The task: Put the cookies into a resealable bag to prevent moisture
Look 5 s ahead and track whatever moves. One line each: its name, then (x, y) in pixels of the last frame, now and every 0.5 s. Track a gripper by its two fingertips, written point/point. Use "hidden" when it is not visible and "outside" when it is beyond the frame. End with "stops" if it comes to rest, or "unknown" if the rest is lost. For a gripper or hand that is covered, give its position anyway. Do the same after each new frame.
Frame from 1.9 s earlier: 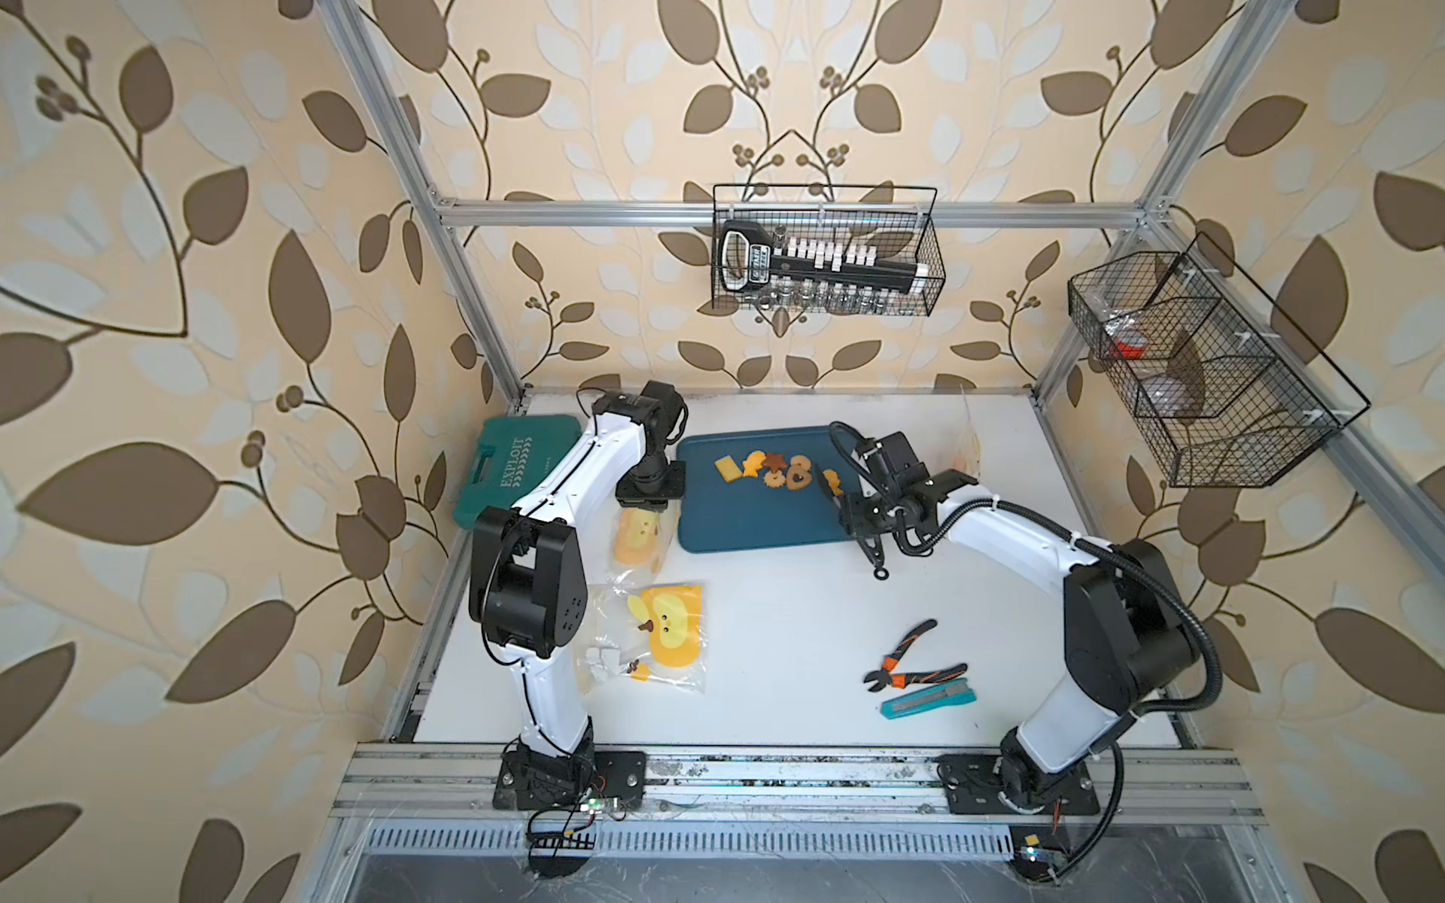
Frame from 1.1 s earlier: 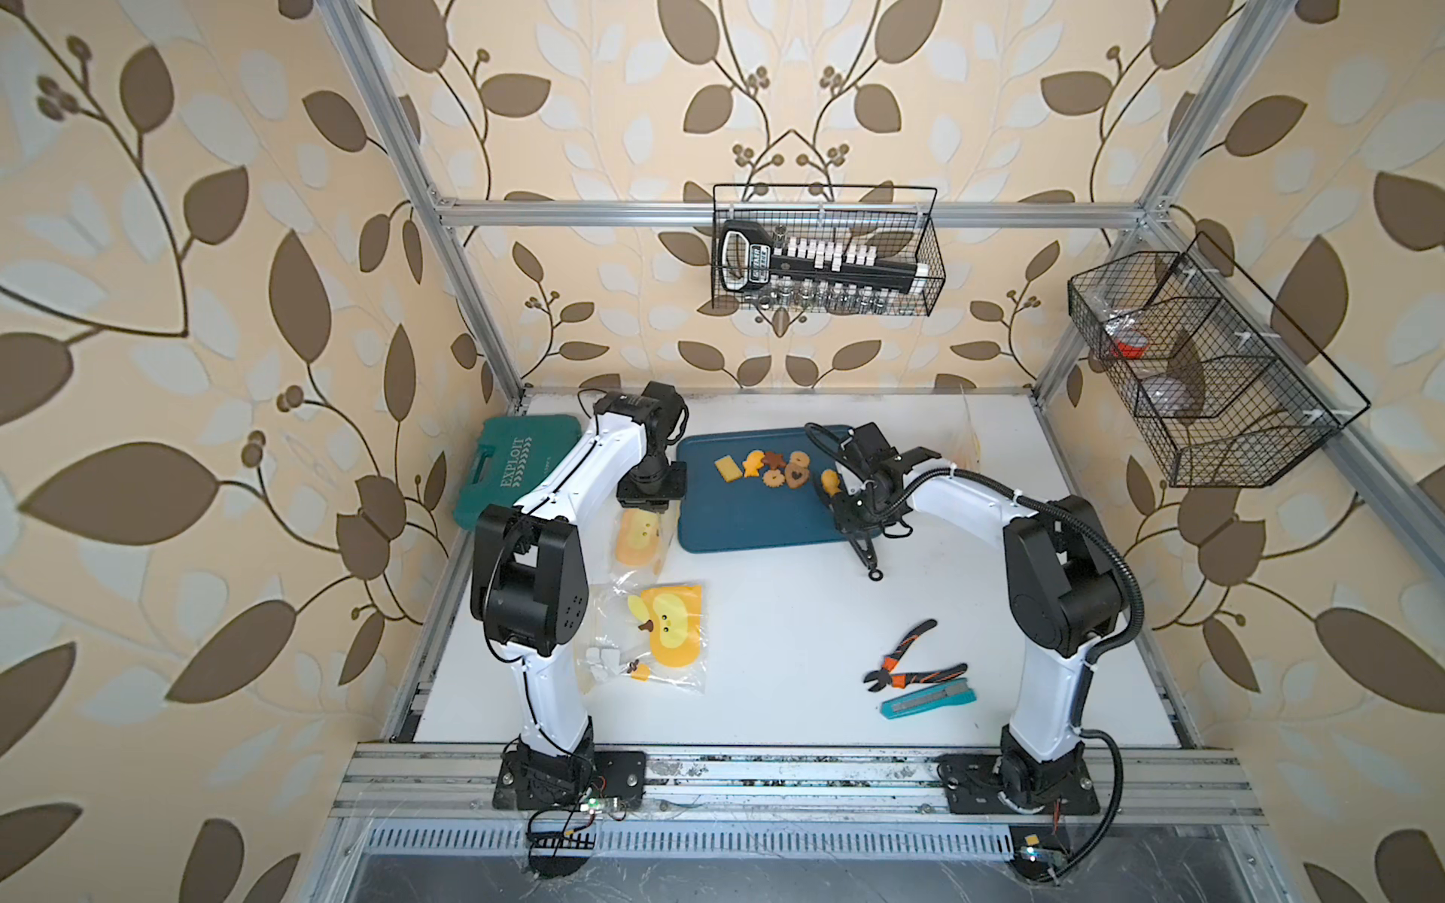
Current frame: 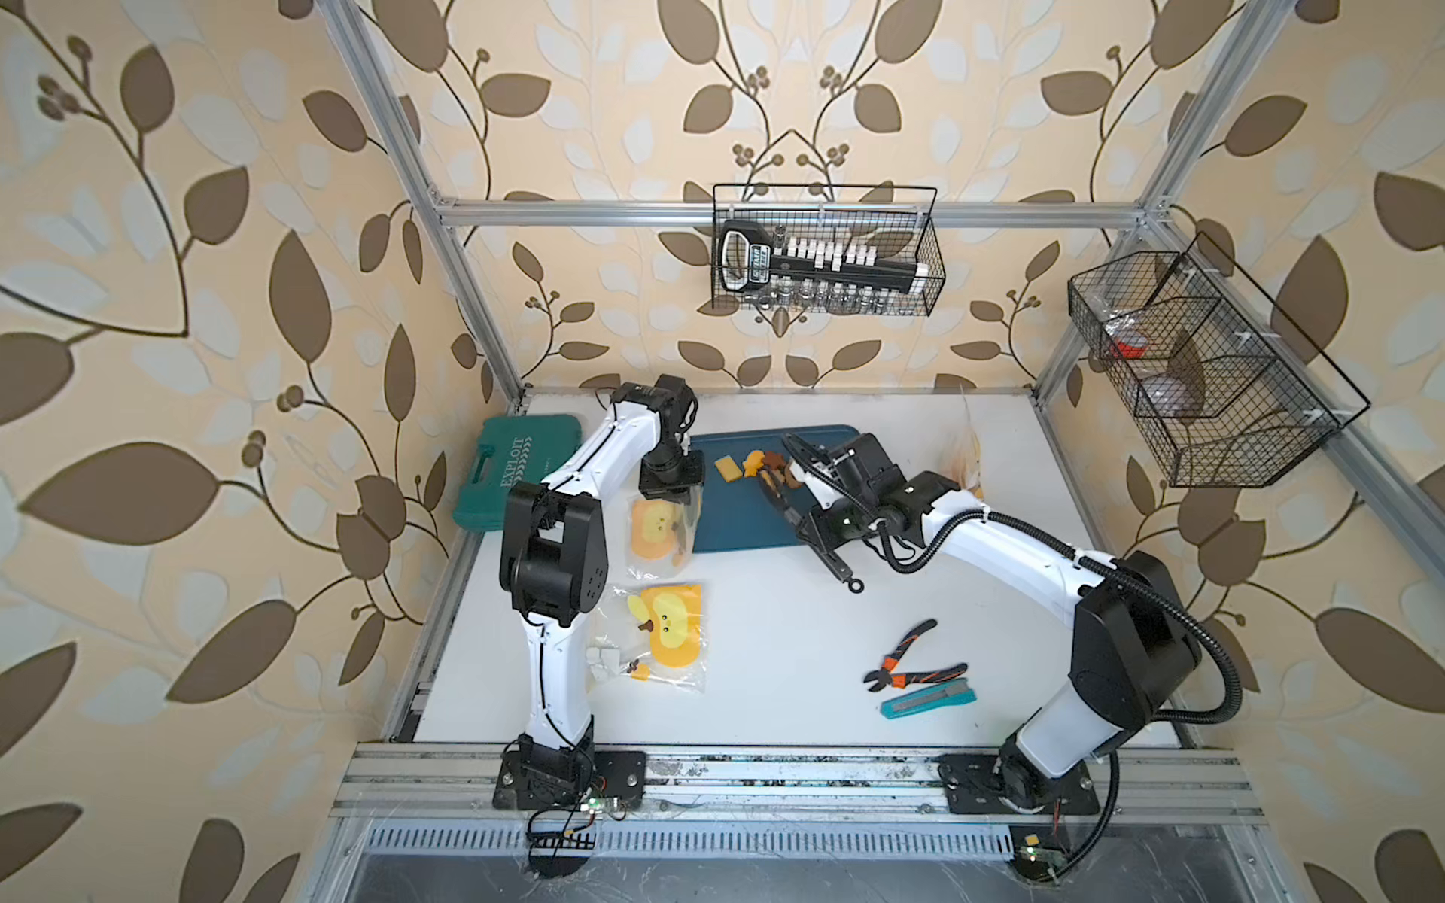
black kitchen tongs: (811, 531) (763, 542) (756, 546) (756, 553) (754, 552) (753, 547) (752, 542) (767, 531) (751, 529) stops
orange cookie: (768, 479) (709, 497) (698, 503) (693, 508) hidden hidden hidden hidden hidden hidden (682, 528)
robot's right gripper: (796, 532)/(805, 528) (754, 548)/(760, 543) (749, 553)/(754, 549) (750, 559)/(755, 555) (754, 562)/(759, 559) (746, 554)/(751, 551) (745, 544)/(751, 542) (760, 534)/(766, 532) (743, 528)/(748, 526) (731, 531)/(745, 525) (742, 534)/(757, 526)

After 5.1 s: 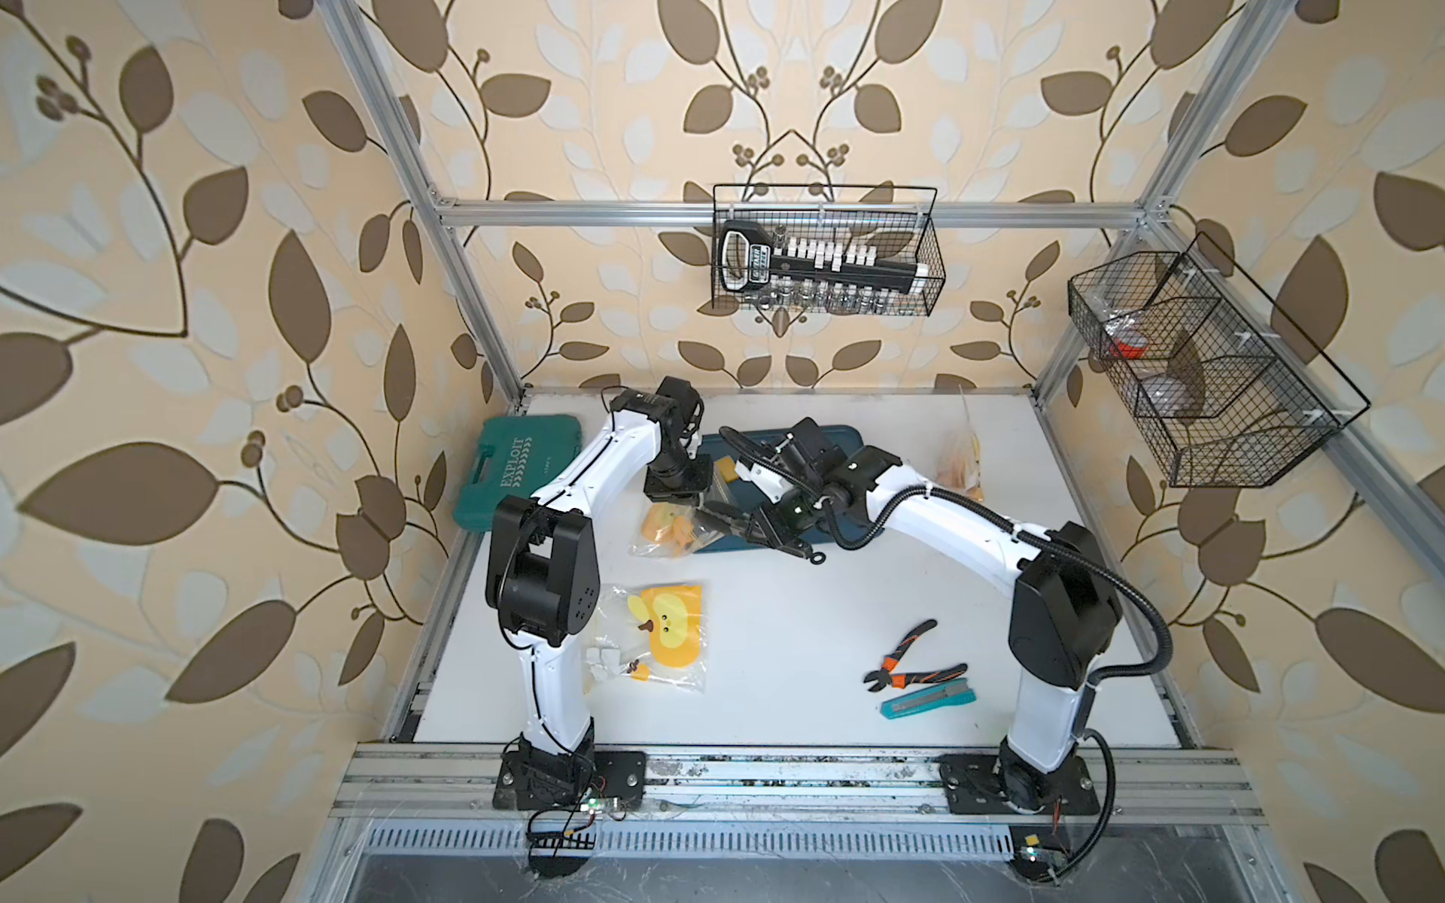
black kitchen tongs: (752, 531) (816, 529) (829, 522) (828, 518) (832, 520) (813, 524) (772, 530) (754, 538) (754, 541) (771, 532) (814, 513)
brown heart-shaped cookie: hidden (797, 479) (797, 477) (800, 476) (806, 475) (777, 473) (724, 483) (697, 500) (687, 512) (678, 517) (675, 519)
robot's left gripper: (696, 503)/(696, 503) (680, 501)/(681, 501) (660, 496)/(661, 496) (663, 496)/(664, 496) (665, 496)/(665, 496) (676, 496)/(676, 496) stops
robot's right gripper: (746, 537)/(761, 528) (795, 544)/(811, 536) (819, 530)/(843, 526) (808, 510)/(834, 507) (813, 517)/(830, 514) (811, 511)/(824, 507) (759, 528)/(769, 519) (747, 549)/(757, 537) (736, 555)/(752, 532) (767, 548)/(787, 528) (833, 521)/(856, 515)

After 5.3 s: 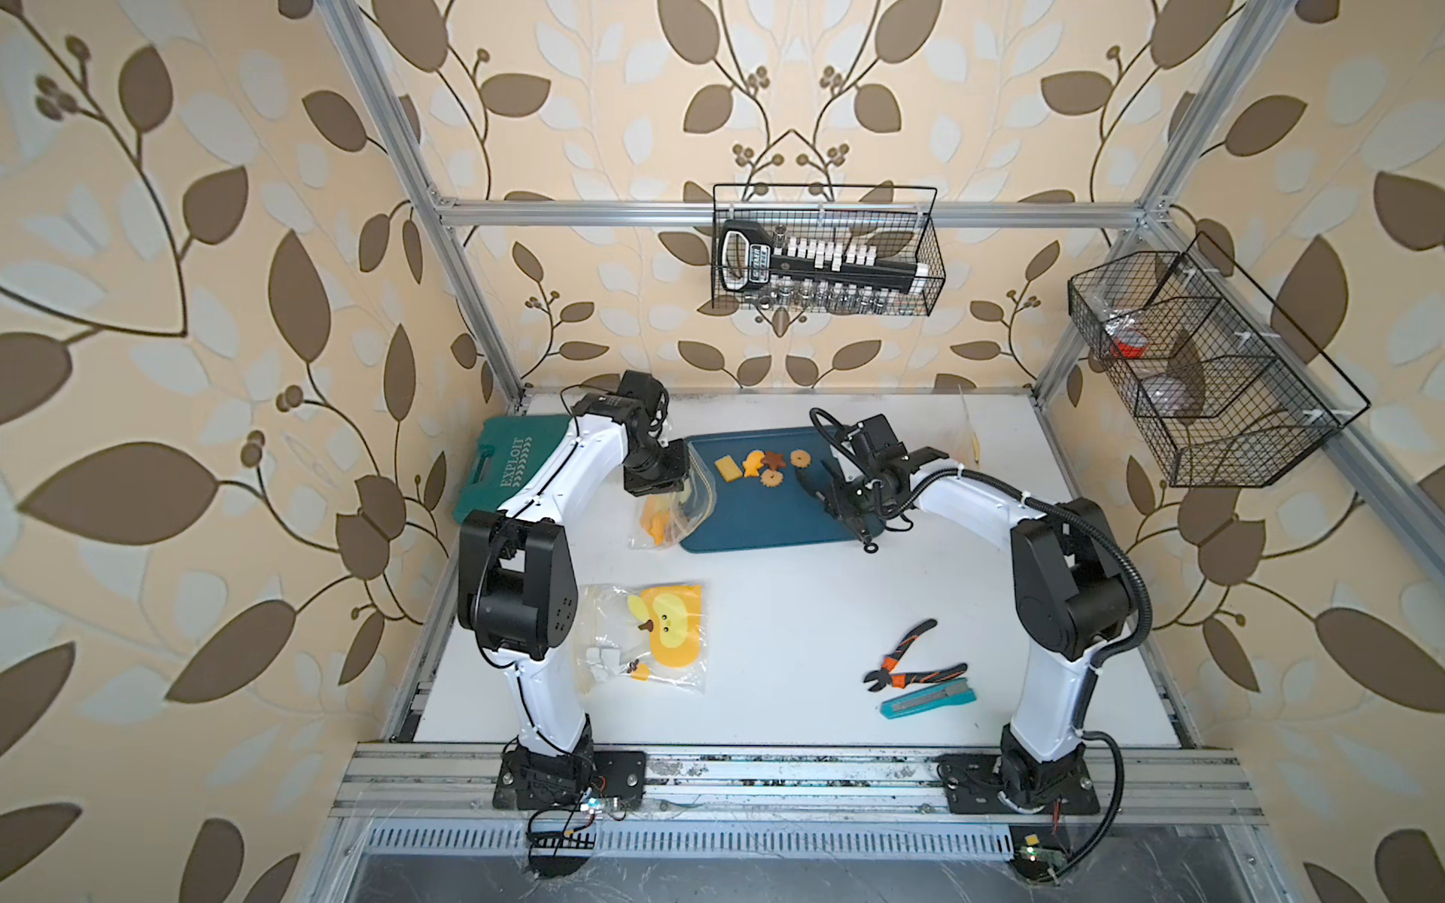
black kitchen tongs: (840, 501) (826, 499) (842, 503) (796, 519) (768, 532) (756, 543) (771, 542) (804, 531) (816, 511) (805, 498) (802, 485)
round tan cookie: (799, 458) (799, 458) (815, 454) (750, 469) (712, 487) (697, 507) (680, 520) stops
robot's right gripper: (826, 506)/(850, 502) (813, 496)/(835, 493) (829, 498)/(844, 496) (783, 521)/(794, 513) (749, 544)/(758, 534) (749, 552)/(758, 539) (748, 549)/(763, 530) (816, 526)/(835, 516) (803, 514)/(827, 509) (794, 498)/(818, 495) (791, 485)/(814, 483)

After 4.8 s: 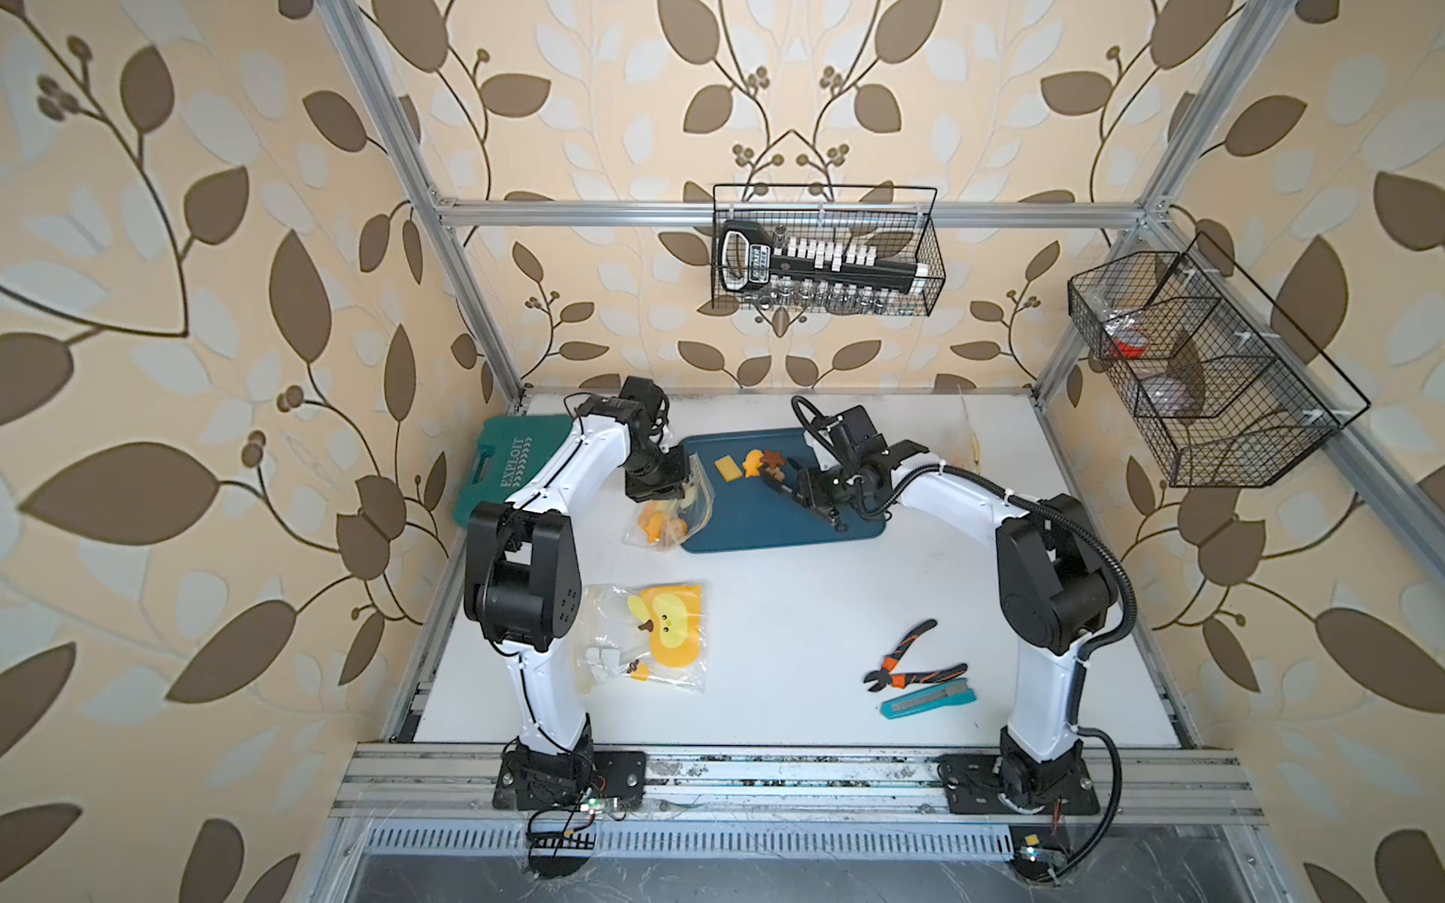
clear resealable bag with yellow print: (666, 510) (666, 510) (666, 510) (666, 511) (666, 512) (665, 512) (675, 503) (685, 491) (716, 495) (757, 540) (759, 571)
black kitchen tongs: (802, 492) (806, 486) (807, 497) (786, 511) (756, 533) (763, 534) (801, 549) (821, 571) (833, 585) stops
orange cookie: (655, 528) (655, 528) (655, 528) (655, 528) (654, 528) (650, 528) (659, 525) (670, 520) (706, 532) (760, 582) (770, 614)
brown heart-shaped cookie: (671, 531) (671, 531) (671, 531) (671, 531) (670, 531) (666, 533) (672, 525) (679, 514) (713, 522) (763, 569) (765, 603)
round tan cookie: (675, 526) (675, 526) (675, 526) (675, 526) (674, 526) (668, 528) (673, 521) (680, 511) (713, 519) (766, 568) (774, 603)
dark brown cookie: (774, 461) (776, 460) (771, 463) (732, 468) (692, 505) (685, 516) (687, 509) (688, 496) (717, 502) (761, 554) (759, 594)
robot's left gripper: (682, 495)/(683, 495) (682, 495)/(683, 495) (682, 495)/(682, 495) (682, 495)/(683, 495) (682, 495)/(683, 495) (682, 496)/(683, 495) (681, 487)/(681, 486) (679, 474)/(680, 474) (700, 465)/(701, 465) (754, 533)/(755, 533) (739, 537)/(756, 542)
robot's right gripper: (795, 495)/(818, 492) (791, 484)/(811, 483) (810, 491)/(825, 489) (768, 515)/(778, 507) (742, 539)/(750, 528) (750, 537)/(769, 517) (834, 567)/(859, 563) (826, 572)/(864, 570) (841, 527)/(882, 522) (855, 512)/(901, 505) (810, 522)/(842, 507)

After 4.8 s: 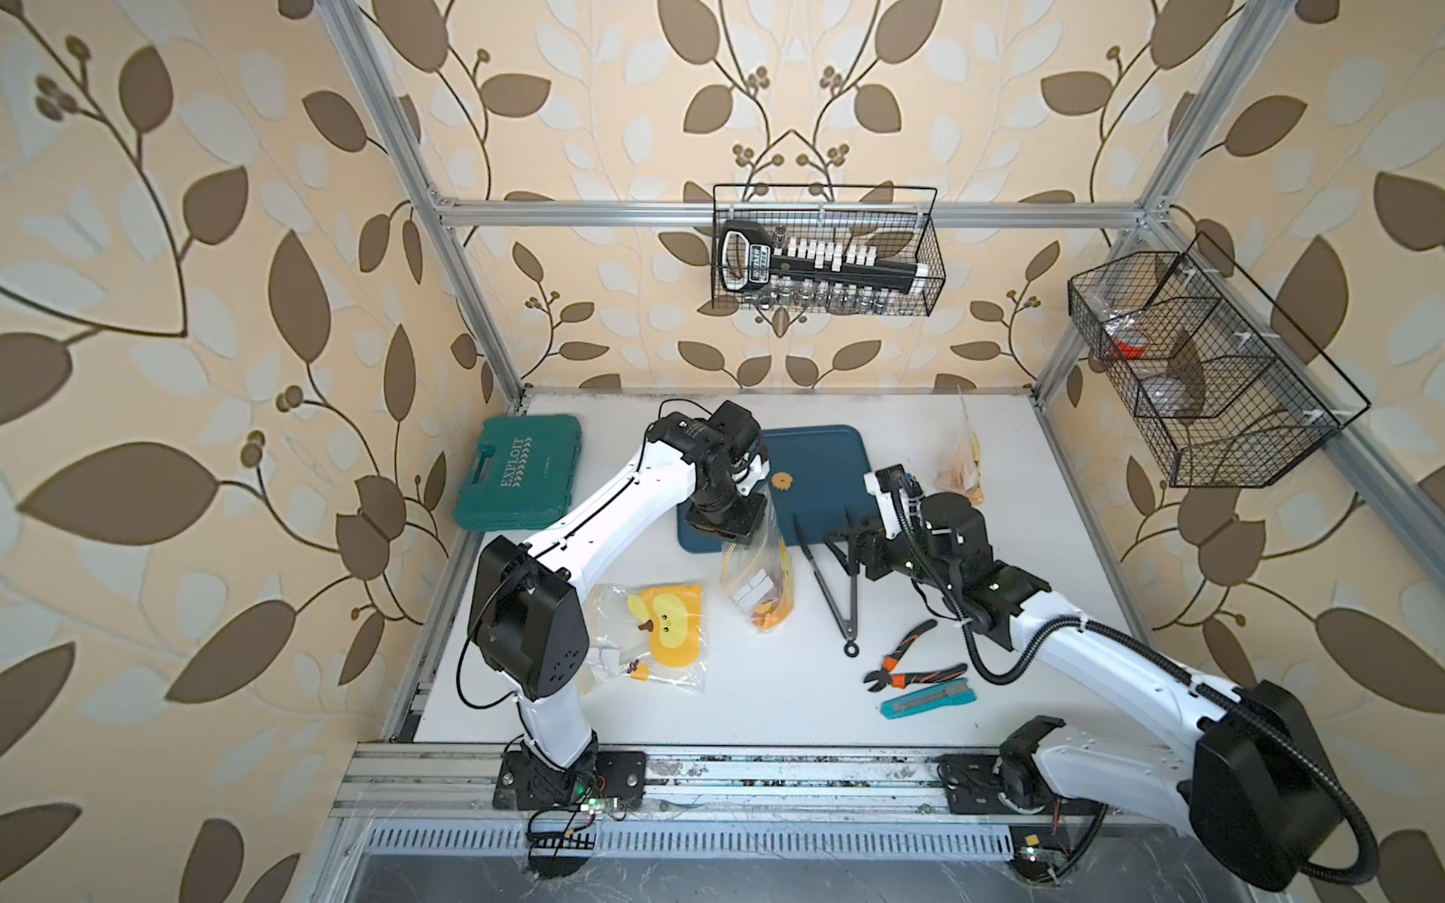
robot's left gripper: (745, 541)/(750, 542) (718, 534)/(746, 541) (690, 556)/(744, 566) (722, 576)/(748, 583) (730, 565)/(731, 565) (739, 539)/(739, 539) (732, 567)/(732, 568) (735, 557)/(736, 557) stops
robot's right gripper: (823, 534)/(857, 519) (801, 521)/(827, 504) (806, 507)/(833, 490) (810, 507)/(836, 489) (815, 507)/(843, 490) (850, 492)/(892, 474) (821, 542)/(844, 501) (811, 558)/(815, 518) (817, 555)/(817, 555) (820, 545)/(821, 544) (819, 558)/(823, 537)

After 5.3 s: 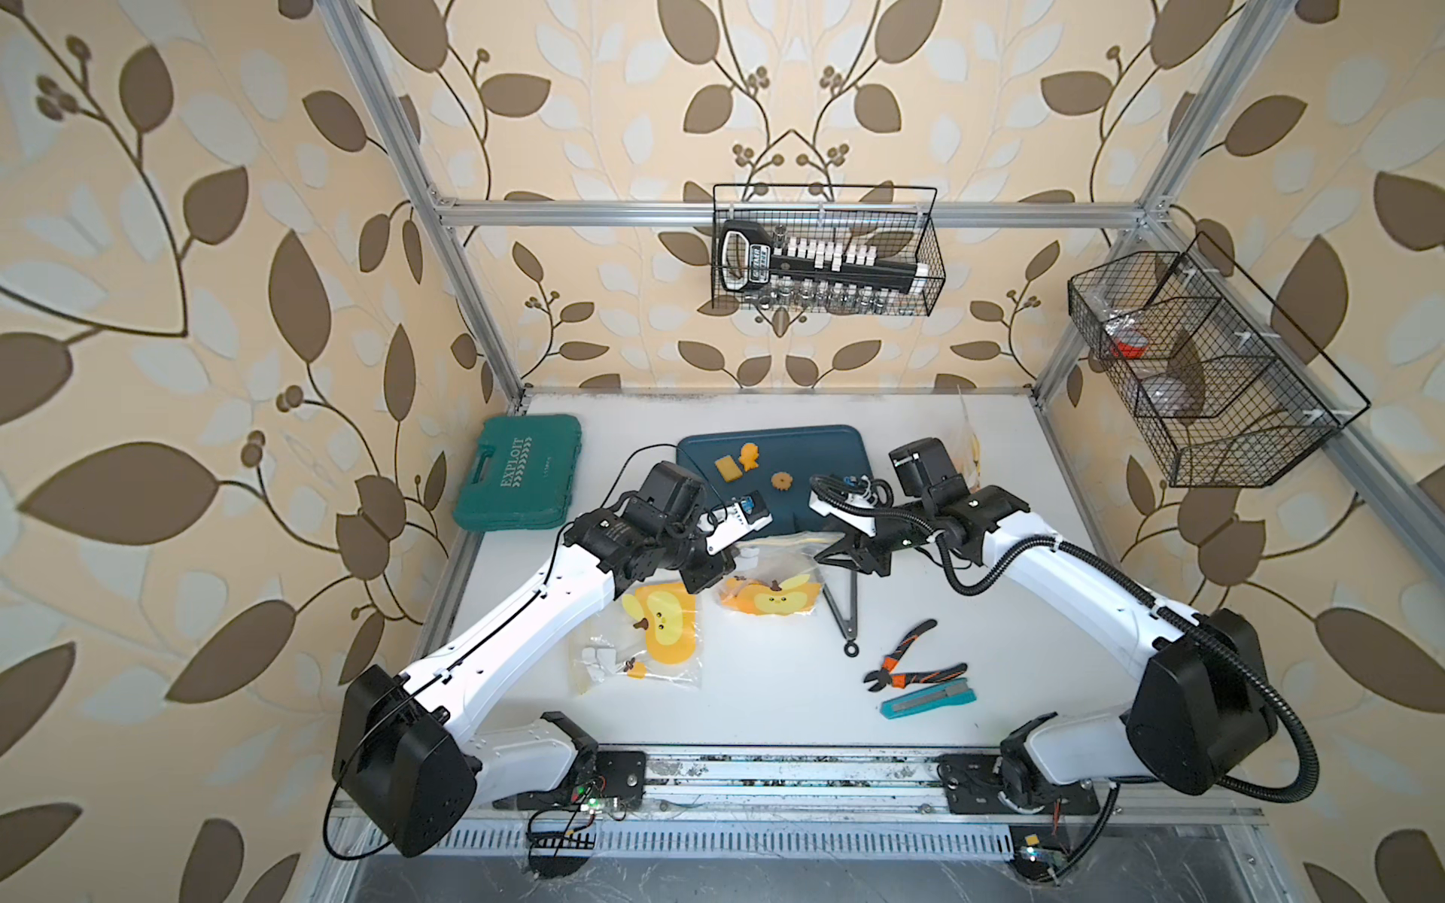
robot's left gripper: (735, 553)/(735, 553) (736, 554)/(737, 555) (739, 557)/(740, 557) (736, 555)/(736, 555) (729, 556)/(729, 556) (740, 553)/(741, 554) (740, 553)/(740, 554) (752, 530)/(765, 559) (779, 538)/(782, 545) (769, 542)/(769, 543) (758, 539)/(759, 540)
robot's right gripper: (816, 558)/(819, 538) (808, 548)/(808, 547) (795, 554)/(795, 552) (785, 556)/(785, 549) (774, 555)/(774, 548) (800, 547)/(800, 546) (820, 544)/(823, 534) stops

